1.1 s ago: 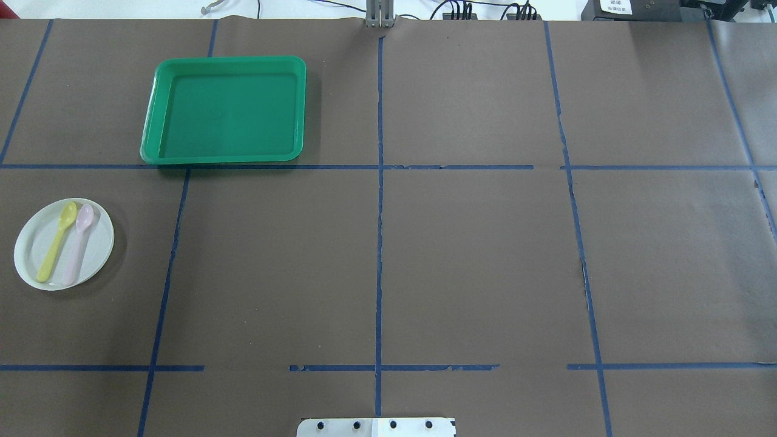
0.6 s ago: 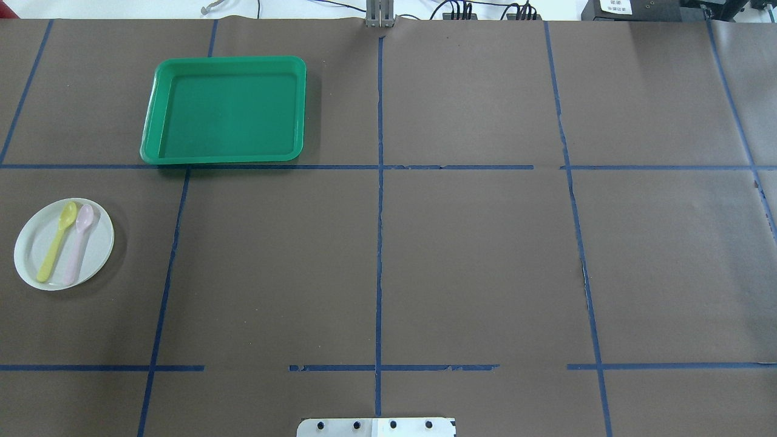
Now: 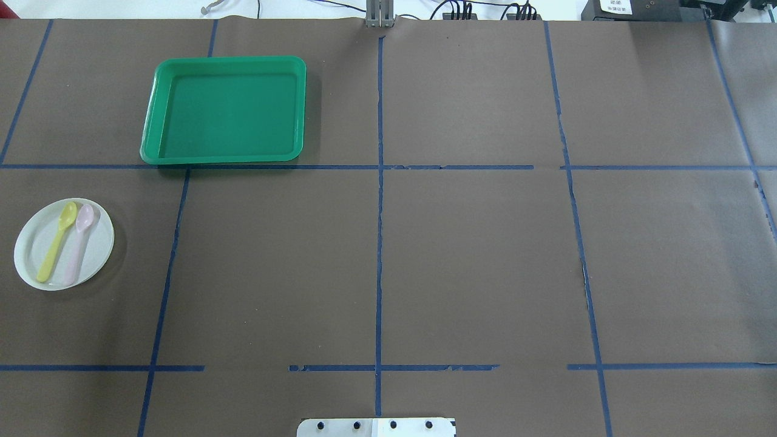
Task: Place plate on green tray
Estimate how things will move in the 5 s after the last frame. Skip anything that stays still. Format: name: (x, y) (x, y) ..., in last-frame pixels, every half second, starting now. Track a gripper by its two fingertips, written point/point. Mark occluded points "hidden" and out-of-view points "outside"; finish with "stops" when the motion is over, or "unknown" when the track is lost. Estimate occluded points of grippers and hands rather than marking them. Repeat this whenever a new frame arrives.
white round plate: (63, 244) (63, 244) (63, 244) (63, 244) (68, 243) (89, 209) (115, 162) (161, 130) (215, 104) (223, 110) (232, 115)
yellow plastic spoon: (57, 240) (57, 240) (57, 240) (57, 240) (62, 240) (83, 207) (108, 160) (154, 129) (208, 103) (217, 109) (227, 115)
pink plastic spoon: (79, 242) (79, 242) (79, 242) (79, 242) (84, 242) (105, 208) (131, 160) (176, 128) (229, 102) (238, 107) (246, 113)
black robot gripper: outside outside (28, 229)/(12, 233) (37, 236)/(21, 240) (35, 240)/(26, 243) (50, 207)/(43, 209) (73, 160)/(65, 163) (119, 130)/(112, 132) (175, 106)/(169, 107) (175, 97)/(154, 104) (175, 87)/(138, 102)

